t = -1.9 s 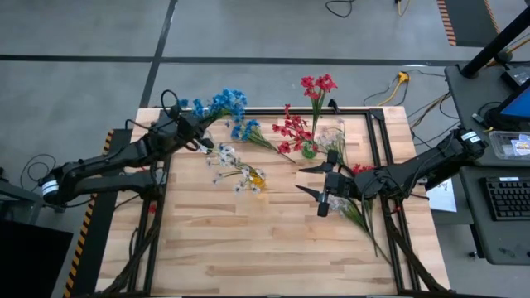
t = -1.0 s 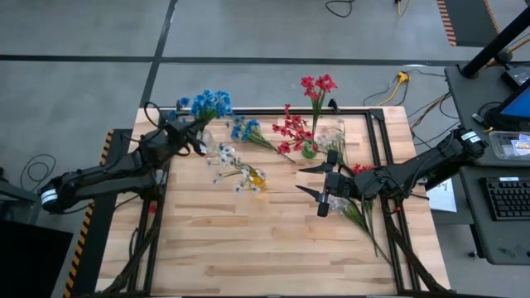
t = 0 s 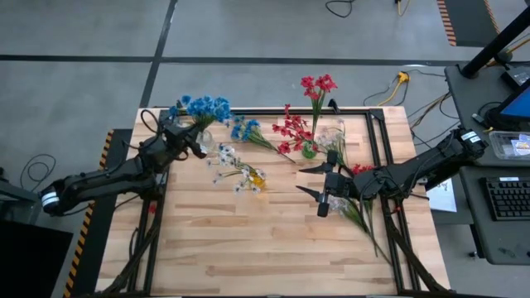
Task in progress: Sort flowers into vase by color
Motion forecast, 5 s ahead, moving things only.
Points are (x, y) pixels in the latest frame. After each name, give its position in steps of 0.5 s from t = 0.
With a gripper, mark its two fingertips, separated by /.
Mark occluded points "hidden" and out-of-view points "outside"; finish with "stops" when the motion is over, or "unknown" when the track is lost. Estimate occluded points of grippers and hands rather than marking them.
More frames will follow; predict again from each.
robot's left gripper: (201, 124)/(201, 124) (202, 126)/(202, 126) (202, 127)/(202, 127) (202, 127)/(202, 127) (203, 129)/(203, 129) (203, 131)/(203, 131) (203, 131)/(203, 131) (202, 130)/(206, 133) (203, 135)/(209, 140) (198, 142)/(204, 145) (190, 153)/(196, 156)

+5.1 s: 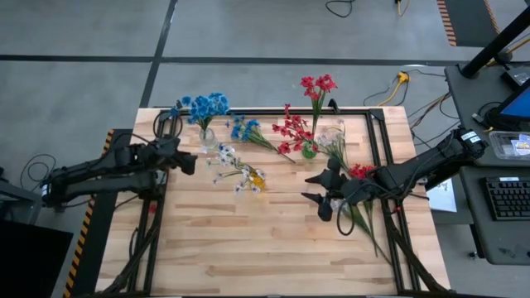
white flower bunch: (356, 223) (356, 223) (356, 223) (356, 223) (356, 223) (356, 223) (355, 224) (340, 212) (313, 191) (298, 178) (290, 171)
robot's left gripper: (191, 154)/(197, 157) (191, 163)/(197, 166) (202, 172)/(207, 176) (213, 185)/(217, 190) (217, 187)/(221, 193) stops
robot's right gripper: (302, 193)/(305, 182) (312, 212)/(314, 203) (335, 216)/(340, 209) (357, 215)/(365, 208) (354, 223)/(363, 212) (346, 223)/(354, 212) (347, 220)/(349, 216) (333, 212)/(334, 211) (296, 193)/(296, 193) (285, 176)/(285, 175) (280, 169)/(280, 169)

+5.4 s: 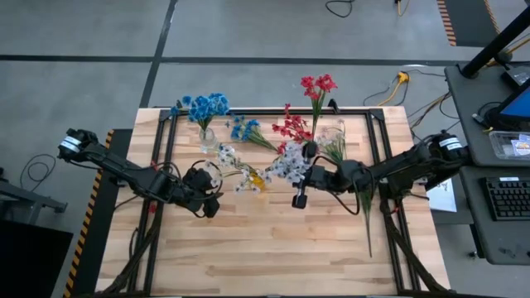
white flower bunch: (284, 166) (281, 166) (280, 165) (279, 165) (279, 163) (267, 162) (254, 163) (253, 164) (253, 164) (253, 163) (253, 159)
robot's left gripper: (218, 187)/(222, 193) (218, 187)/(222, 193) (218, 187)/(222, 193) (218, 187)/(222, 193) (218, 185)/(223, 192) (218, 185)/(223, 191) (218, 185)/(223, 191) (218, 185)/(223, 191) (218, 191)/(222, 197) (215, 206)/(219, 212) (214, 207)/(218, 214)
robot's right gripper: (275, 169)/(275, 168) (271, 170)/(271, 169) (271, 170)/(271, 170) (271, 171)/(272, 166) (270, 173)/(273, 161) (262, 173)/(265, 162) (255, 175)/(258, 164) (258, 175)/(261, 165) (272, 182)/(274, 171) (301, 194)/(304, 185) (338, 183)/(344, 175)

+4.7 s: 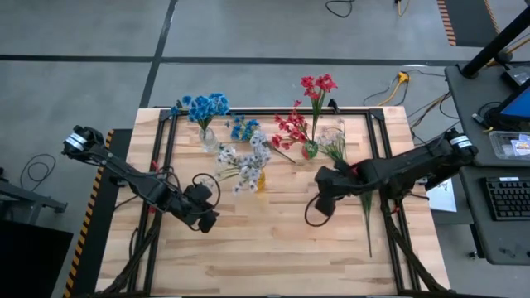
red flower bunch: (365, 204) (365, 204) (365, 204) (365, 204) (365, 204) (365, 204) (365, 204) (363, 206) (355, 219) (352, 222) (350, 222)
pale baby's breath bunch: (339, 155) (339, 155) (339, 155) (339, 155) (339, 155) (339, 155) (338, 155) (336, 159) (331, 169) (331, 172) (330, 173)
robot's left gripper: (214, 208)/(218, 214) (213, 209)/(217, 216) (207, 213)/(211, 219) (205, 210)/(207, 219) (196, 222)/(195, 232) (192, 227)/(192, 237) (199, 223)/(201, 234) stops
robot's right gripper: (317, 194)/(321, 185) (341, 179)/(347, 172) (349, 197)/(354, 189) (352, 194)/(357, 187) (354, 194)/(360, 186) (344, 170)/(350, 164) (341, 170)/(347, 164) (338, 171)/(344, 165) (330, 185)/(335, 180) (341, 199)/(350, 190) (354, 221)/(366, 212)

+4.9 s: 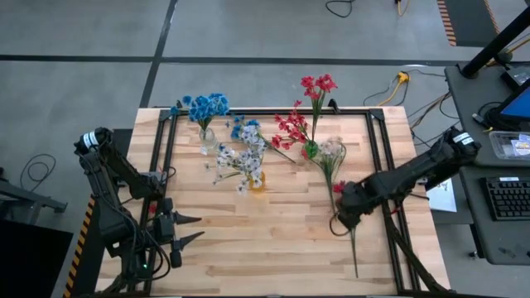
red flower bunch: (350, 222) (350, 222) (349, 221) (349, 223) (338, 190) (329, 158) (328, 132) (326, 121) stops
robot's right gripper: (353, 218)/(365, 209) (347, 227)/(358, 220) (350, 227)/(358, 222) (355, 227)/(355, 226) (344, 210)/(344, 210) (328, 168)/(328, 168) (323, 134)/(323, 134) (319, 119)/(320, 119) (320, 120)/(320, 119) (316, 122)/(316, 122) (316, 127)/(317, 125)

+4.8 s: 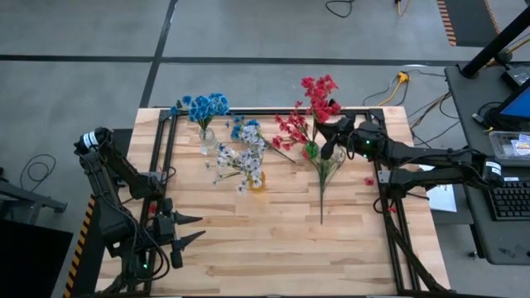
red flower bunch: (320, 117) (327, 122) (334, 125) (338, 125) stops
robot's right gripper: (316, 124)/(316, 123) (315, 130)/(320, 124) (321, 137)/(329, 128) (333, 149)/(342, 140) (335, 164)/(344, 156) (325, 193)/(331, 184) (299, 191)/(305, 180) (291, 177)/(299, 169) (288, 167)/(295, 160) (287, 164)/(295, 159) (287, 159)/(295, 154)

